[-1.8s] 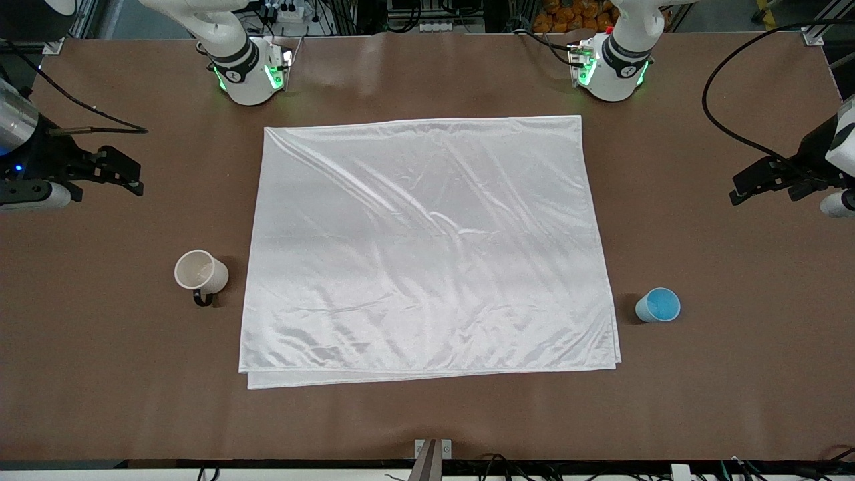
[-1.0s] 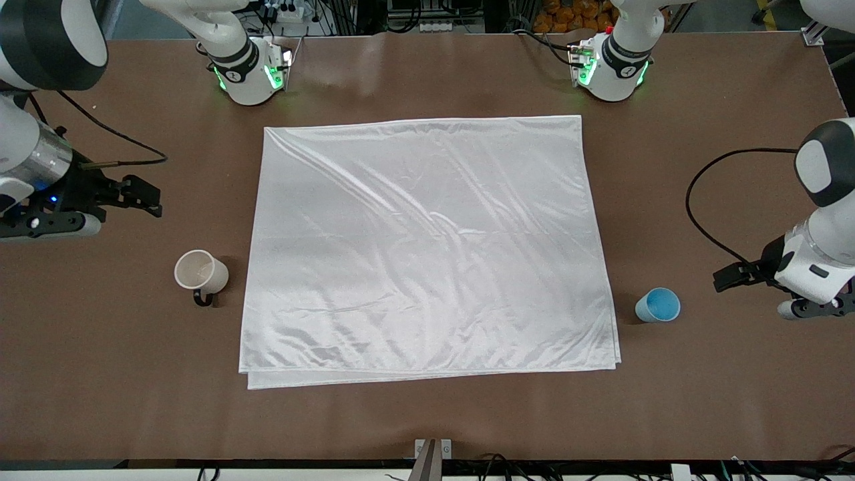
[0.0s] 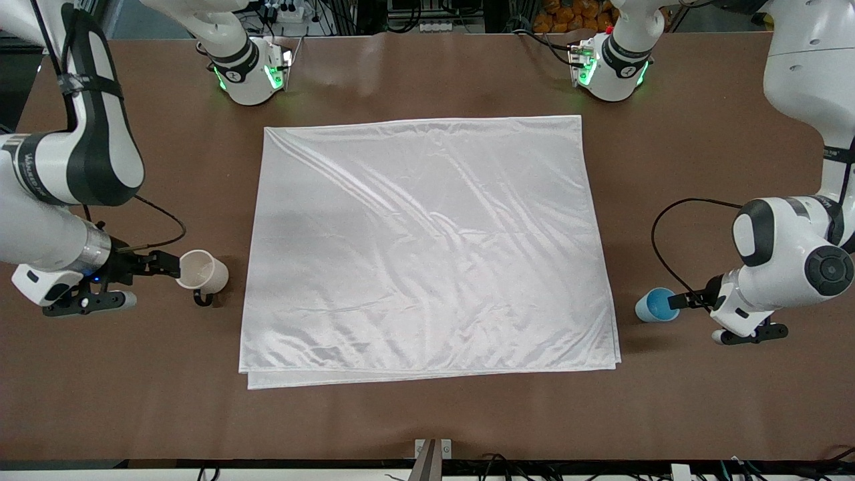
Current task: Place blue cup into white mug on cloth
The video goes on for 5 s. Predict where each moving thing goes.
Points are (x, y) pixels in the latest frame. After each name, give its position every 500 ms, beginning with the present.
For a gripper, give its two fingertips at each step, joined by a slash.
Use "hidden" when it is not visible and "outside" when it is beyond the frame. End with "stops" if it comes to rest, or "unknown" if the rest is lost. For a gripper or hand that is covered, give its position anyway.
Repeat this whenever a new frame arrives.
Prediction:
white mug with black handle: (202, 274) (202, 274) (202, 274) (202, 274) (202, 274) (202, 273) (204, 270) (228, 263) (274, 256) (326, 247) (366, 242)
blue cup: (657, 306) (657, 306) (657, 306) (662, 309) (665, 312) (680, 318) (704, 315) (727, 304) (719, 290) (675, 277) (647, 269)
robot's left gripper: (673, 305)/(710, 299) (665, 304)/(701, 299) (665, 308)/(684, 305) (670, 310)/(672, 310) (672, 312)/(673, 312) (688, 320)/(690, 320) (714, 317)/(716, 317) (742, 307)/(744, 307) (730, 294)/(732, 294) (684, 278)/(686, 278) (654, 271)/(656, 271)
robot's right gripper: (133, 280)/(177, 273) (149, 295)/(189, 291) (167, 299)/(204, 295) (182, 297)/(217, 294) (196, 296)/(212, 295) (204, 296)/(208, 296) (206, 292)/(210, 292) (230, 287)/(234, 287) (275, 282)/(279, 283) (329, 273)/(333, 273) (371, 265)/(375, 265)

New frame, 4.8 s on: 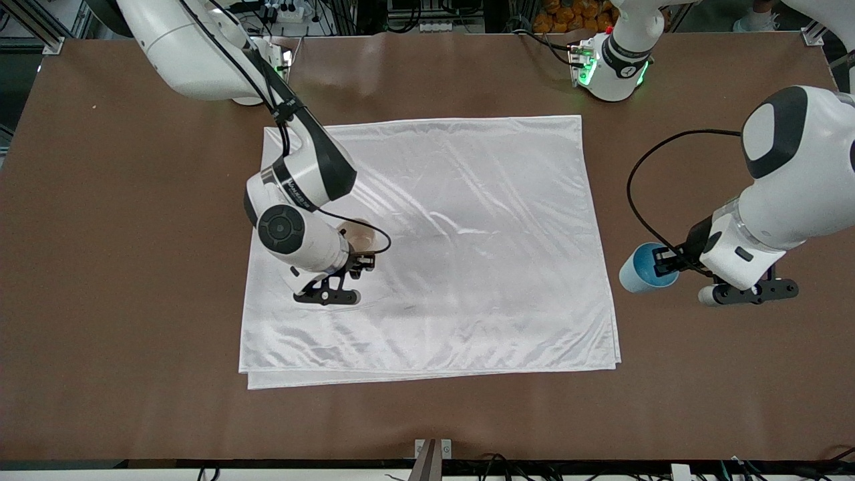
white mug with black handle: (357, 242) (381, 241) (405, 241) stops
blue cup: (648, 269) (645, 269) (642, 269) (640, 269) (611, 263) (558, 248) (498, 238) (446, 235) (418, 238) (410, 241) (409, 240)
robot's left gripper: (658, 272)/(660, 272) (654, 272)/(656, 271) (651, 271)/(653, 271) (649, 272)/(651, 272) (620, 266)/(622, 266) (583, 256)/(586, 256) (505, 238)/(507, 237) (454, 231)/(456, 230) (431, 234)/(432, 233) (423, 236)/(425, 236) (418, 242)/(426, 239)
robot's right gripper: (355, 267)/(359, 267) (392, 264)/(396, 264) (407, 266)/(411, 266) (402, 267)/(420, 267) (381, 279)/(416, 280) (327, 310)/(363, 309) (286, 323)/(322, 320) (230, 322)/(266, 315) (195, 291)/(236, 286) (192, 261)/(234, 256) (182, 228)/(226, 223)

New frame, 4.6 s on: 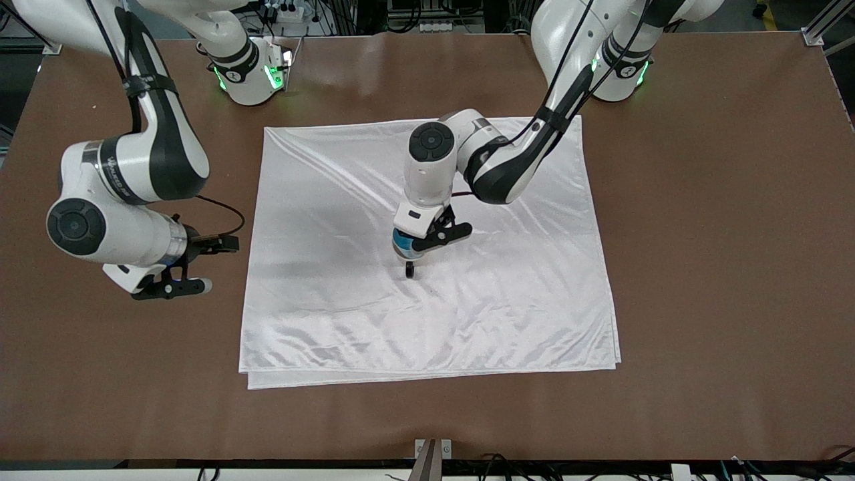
robot's left gripper: (423, 237)/(424, 237) (416, 243)/(427, 238) (414, 249)/(449, 232) (520, 230)/(565, 211) (675, 210)/(731, 194) (726, 208)/(784, 198) (730, 212)/(784, 202) (724, 220)/(776, 210) (721, 212)/(774, 203) (728, 195)/(781, 185) (741, 193)/(796, 186)
robot's right gripper: (191, 252)/(233, 248) (178, 225)/(222, 220) (152, 214)/(202, 208) (134, 194)/(189, 188) (108, 183)/(164, 180) (70, 179)/(127, 181) stops

